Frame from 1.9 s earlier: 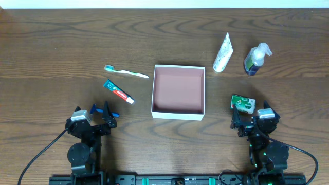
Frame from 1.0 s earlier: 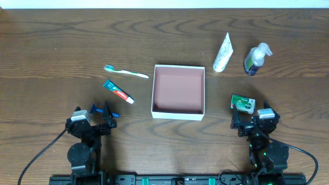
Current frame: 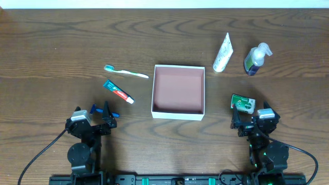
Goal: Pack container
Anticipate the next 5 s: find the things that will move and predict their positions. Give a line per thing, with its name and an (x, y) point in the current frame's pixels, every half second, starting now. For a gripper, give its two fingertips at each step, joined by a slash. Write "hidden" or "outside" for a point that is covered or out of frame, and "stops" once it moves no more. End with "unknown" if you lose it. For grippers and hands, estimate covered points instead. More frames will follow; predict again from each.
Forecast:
white cream tube: (223, 54) (223, 54) (223, 54) (223, 54) (223, 54) (224, 54) (225, 54) (228, 45) (221, 43) (194, 54) (176, 62)
robot's right gripper: (234, 105)/(262, 102) (234, 105)/(262, 102) (236, 93)/(265, 89) (232, 54)/(261, 50) (218, 41)/(243, 38) (219, 46)/(232, 45) (229, 43)/(231, 43) (232, 41)/(232, 41) (242, 25)/(242, 25) (201, 41)/(201, 41) (168, 52)/(168, 52)

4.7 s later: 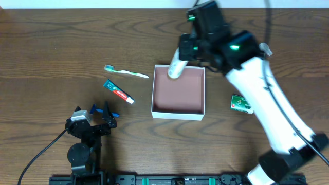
white cream tube: (179, 61) (173, 63) (167, 65) (162, 66) stops
pump bottle with blue liquid: (256, 60) (256, 60) (256, 60) (256, 60) (256, 60) (256, 60) (256, 60) (256, 60) (255, 60) (254, 62) (240, 55)
robot's right gripper: (185, 45)/(185, 45) (166, 53)/(166, 53) (166, 52)/(166, 52) (154, 51)/(171, 52) (187, 36)/(212, 38) (236, 38)/(262, 41) (242, 44)/(270, 45) (253, 39)/(277, 43) (251, 48)/(263, 49) (254, 49)/(260, 49) (250, 38)/(257, 39)

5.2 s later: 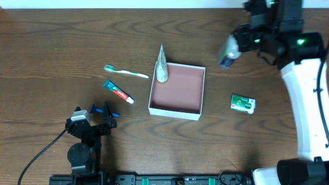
pump bottle with blue liquid: (231, 50) (192, 65) (186, 66) (180, 68) (176, 69) (175, 73) stops
white box with pink interior: (177, 91) (177, 91) (177, 91) (177, 91) (177, 91) (177, 91) (180, 88) (182, 86) stops
robot's right gripper: (233, 33)/(240, 32) (185, 43)/(191, 40) (175, 47)/(180, 46) (169, 48)/(174, 46) (168, 48)/(173, 47) (166, 53)/(171, 51) (166, 57)/(174, 53) (164, 56)/(175, 51) (176, 50)/(190, 46) (189, 54)/(196, 54) (186, 61)/(191, 61)

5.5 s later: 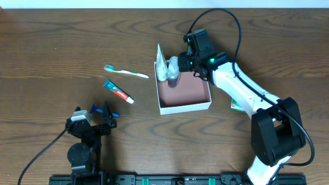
robot's right gripper: (180, 60)/(184, 60) (176, 59)/(181, 59) (187, 59)/(192, 59) (187, 62)/(189, 62) (181, 61)/(182, 61) (178, 62)/(178, 62) (180, 60)/(182, 60) (191, 54)/(203, 56) (237, 80)/(263, 91) (235, 95)/(258, 105) (229, 98)/(253, 102)

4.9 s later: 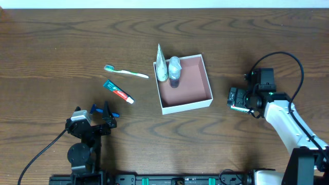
green soap box: (243, 104) (242, 106) (241, 108) (240, 110) (240, 110) (239, 110) (237, 103) (233, 91) (231, 90) stops
robot's right gripper: (230, 97)/(253, 102) (228, 98)/(251, 100) (230, 99)/(249, 100) (228, 99)/(248, 105) (235, 101)/(255, 116) (232, 103)/(250, 120) (231, 94)/(247, 110) (223, 85)/(242, 93) (220, 89)/(241, 93) (222, 89)/(241, 98) (224, 79)/(244, 88)

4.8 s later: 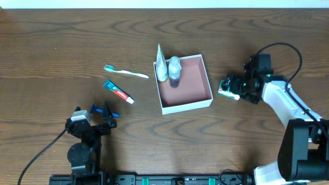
green soap box: (230, 90) (230, 90) (226, 89) (229, 92) (233, 94) (235, 80) (218, 62) (195, 65) (192, 68) (190, 73) (190, 74)
robot's right gripper: (223, 87)/(243, 96) (224, 80)/(245, 90) (216, 84)/(237, 91) (218, 89)/(240, 95) (222, 92)/(243, 96) (224, 78)/(245, 82) (205, 61)/(227, 62) (184, 65)/(205, 62) (181, 68)/(201, 65) (179, 67)/(201, 64) (179, 65)/(203, 61)

